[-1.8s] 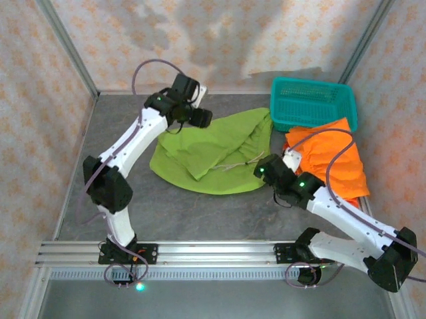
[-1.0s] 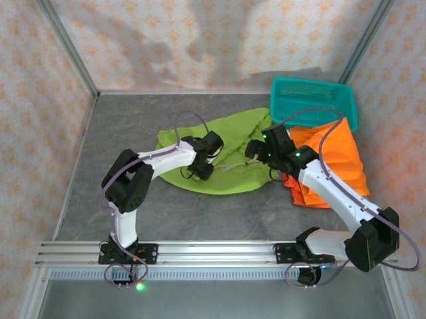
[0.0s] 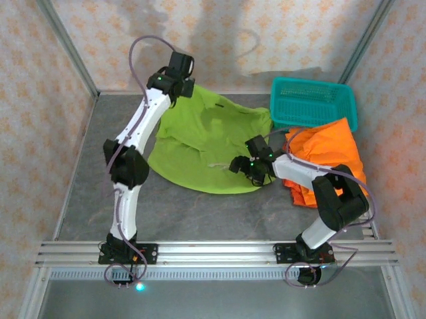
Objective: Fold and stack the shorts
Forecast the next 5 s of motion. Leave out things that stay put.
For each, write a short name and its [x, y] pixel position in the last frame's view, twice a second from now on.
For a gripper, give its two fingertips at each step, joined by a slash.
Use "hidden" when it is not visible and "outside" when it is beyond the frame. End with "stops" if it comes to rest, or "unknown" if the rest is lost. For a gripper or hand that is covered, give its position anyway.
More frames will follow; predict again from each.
green shorts: [208, 142] [209, 152] [209, 152] [209, 152] [208, 147] [197, 152] [195, 153] [195, 153] [195, 153] [194, 151] [192, 147]
robot's left gripper: [181, 85]/[181, 85] [158, 79]/[179, 77] [137, 132]/[159, 126] [148, 177]/[164, 172] [150, 150]/[150, 150] [134, 144]/[153, 143] [126, 170]/[148, 157] [130, 177]/[148, 162] [132, 178]/[150, 162] [131, 178]/[148, 162] [123, 190]/[138, 172]
robot's right gripper: [233, 170]/[250, 178] [233, 181]/[251, 190] [226, 146]/[247, 155] [229, 150]/[250, 158] [230, 155]/[251, 163] [229, 158]/[249, 165] [233, 168]/[252, 173] [243, 196]/[256, 199] [240, 196]/[250, 200] [243, 197]/[244, 198] [241, 179]/[241, 179]

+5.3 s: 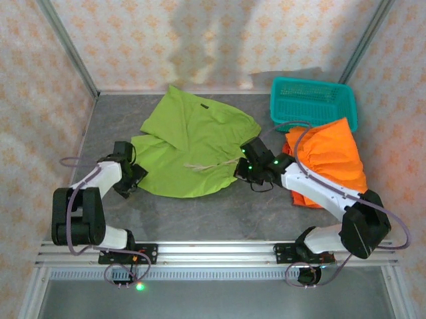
green shorts: [192, 146] [194, 143] [193, 136] [192, 131] [196, 135] [199, 136] [199, 136] [200, 136] [200, 134] [198, 131] [192, 128]
robot's left gripper: [129, 191]/[141, 177] [133, 176]/[135, 174] [128, 151]/[128, 151] [133, 119]/[133, 119] [144, 122]/[156, 117] [127, 139]/[140, 128] [133, 152]/[145, 143] [136, 155]/[145, 148] [137, 150]/[139, 148] [126, 136]/[126, 136] [113, 115]/[113, 115]
robot's right gripper: [239, 173]/[239, 173] [241, 170]/[241, 170] [245, 158]/[245, 158] [249, 145]/[249, 145] [255, 149]/[255, 149] [252, 148]/[252, 148] [252, 151]/[252, 151] [251, 152]/[251, 152] [251, 152]/[251, 152] [255, 151]/[255, 151] [269, 133]/[269, 133]

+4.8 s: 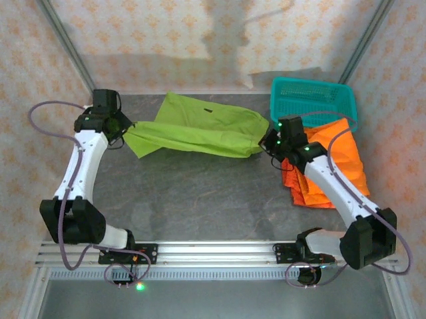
green shorts: [197, 129] [190, 123] [184, 106] [180, 106] [181, 133] [181, 150] [184, 177] stops
robot's left gripper: [119, 128]/[119, 128] [103, 100]/[103, 100] [94, 53]/[94, 53] [50, 23]/[50, 23] [82, 111]/[82, 111] [88, 140]/[88, 140] [77, 167]/[88, 152] [111, 133]/[124, 122] [151, 129]/[164, 124] [153, 134]/[163, 132] [156, 137]/[157, 137]
robot's right gripper: [262, 142]/[262, 142] [272, 118]/[272, 118] [245, 63]/[246, 63] [246, 28]/[246, 28] [252, 95]/[252, 95] [242, 147]/[242, 147] [234, 205]/[239, 204] [226, 177]/[246, 175] [222, 156]/[241, 159] [207, 145]/[225, 149] [200, 138]/[216, 143]

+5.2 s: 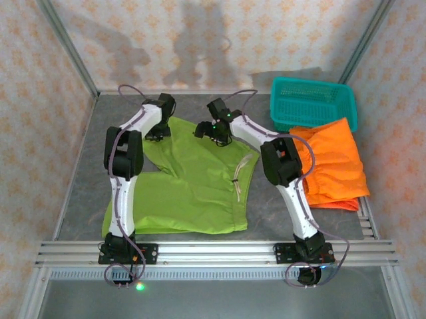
green shorts: [185, 180] [187, 172] [190, 163] [190, 163] [190, 163] [190, 163] [190, 163] [192, 162] [192, 162] [193, 155] [194, 147]
robot's left gripper: [154, 139]/[154, 139] [130, 137]/[130, 137] [119, 148]/[132, 138] [112, 169]/[127, 149] [116, 218]/[130, 199] [120, 225]/[130, 211] [128, 214]/[131, 210] [128, 195]/[128, 195] [129, 195]/[129, 195] [130, 195]/[130, 195] [114, 160]/[114, 160]
robot's right gripper: [199, 136]/[215, 141] [202, 124]/[218, 130] [202, 114]/[217, 121] [207, 91]/[223, 99] [230, 136]/[247, 143] [234, 138]/[252, 145] [242, 165]/[259, 174] [244, 186]/[257, 193] [245, 198]/[256, 206] [249, 203]/[250, 204] [250, 174]/[250, 174]

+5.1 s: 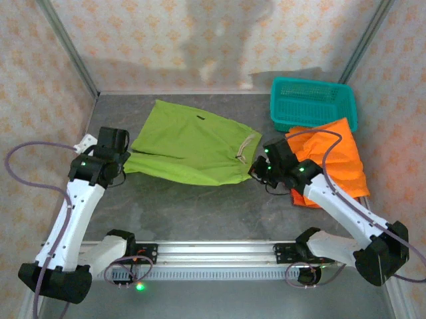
green shorts: [194, 146] [185, 147] [187, 144] [193, 141] [199, 142] [200, 142] [200, 143] [198, 148] [193, 154] stops
robot's left gripper: [112, 158]/[112, 158] [107, 135]/[107, 135] [124, 107]/[124, 107] [143, 96]/[143, 96] [140, 97]/[158, 83] [154, 133]/[171, 118] [153, 161]/[170, 147] [146, 167]/[162, 152] [138, 168]/[156, 153] [144, 149]/[163, 137] [146, 154]/[165, 142]
robot's right gripper: [251, 172]/[251, 173] [255, 160]/[255, 160] [258, 151]/[258, 151] [261, 144]/[261, 144] [267, 121]/[279, 135] [225, 137]/[240, 149] [232, 152]/[247, 163] [235, 156]/[251, 166] [241, 149]/[261, 156] [252, 152]/[268, 156] [247, 158]/[257, 160]

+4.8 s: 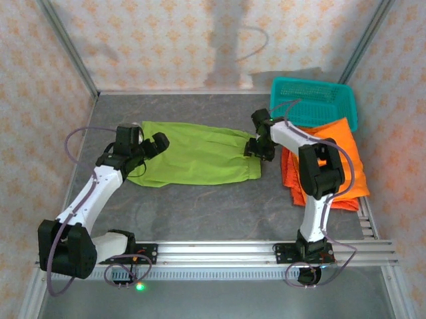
green shorts: [192, 154] [189, 154] [192, 155] [204, 157] [213, 158] [210, 161] [201, 162] [195, 166] [195, 166] [197, 166] [201, 167]
robot's left gripper: [145, 153]/[164, 141] [146, 154]/[165, 142] [145, 150]/[164, 138] [144, 150]/[163, 138] [147, 151]/[166, 140] [168, 165]/[187, 155] [148, 167]/[167, 156] [143, 173]/[163, 163] [143, 173]/[163, 163] [143, 173]/[163, 163] [142, 158]/[163, 147]
robot's right gripper: [249, 156]/[262, 159] [249, 157]/[250, 157] [253, 155]/[254, 155] [265, 135]/[266, 135] [267, 133]/[268, 133] [272, 154]/[273, 154] [262, 161]/[273, 161] [252, 144]/[270, 148] [248, 152]/[264, 156] [251, 153]/[253, 154] [272, 137]/[274, 137]

